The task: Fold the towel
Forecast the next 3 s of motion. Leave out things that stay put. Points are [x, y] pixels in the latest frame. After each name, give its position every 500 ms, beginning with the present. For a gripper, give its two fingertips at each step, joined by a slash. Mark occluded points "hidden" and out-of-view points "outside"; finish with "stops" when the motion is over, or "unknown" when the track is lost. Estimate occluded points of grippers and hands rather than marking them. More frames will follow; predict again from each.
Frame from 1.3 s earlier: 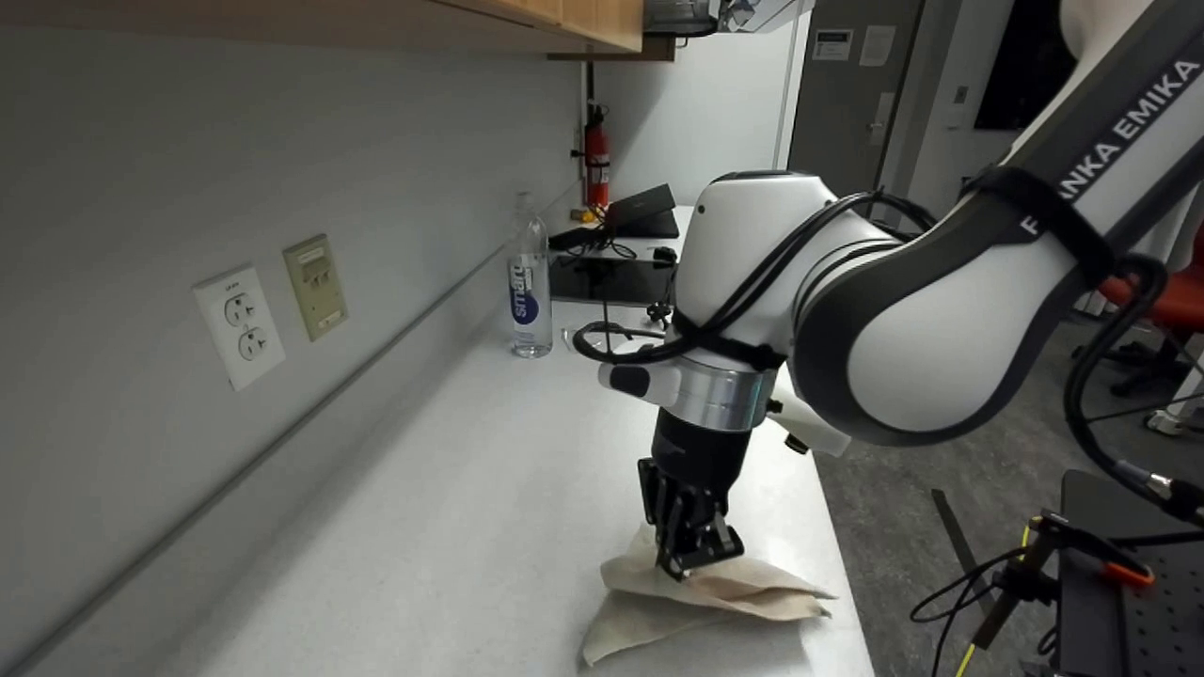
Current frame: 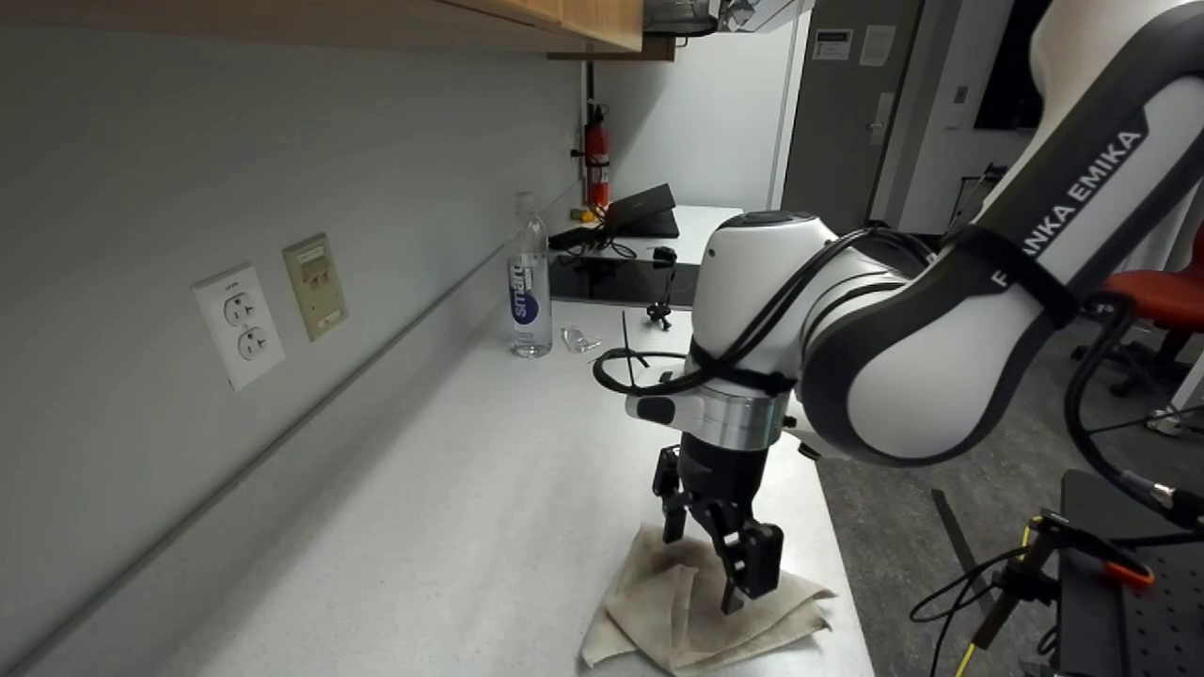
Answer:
gripper: [675, 540]/[729, 603] [672, 581]/[731, 641] [661, 593]/[727, 651] [641, 610]/[709, 672] [651, 564]/[708, 625] [702, 508]/[744, 574] [735, 464]/[766, 537]

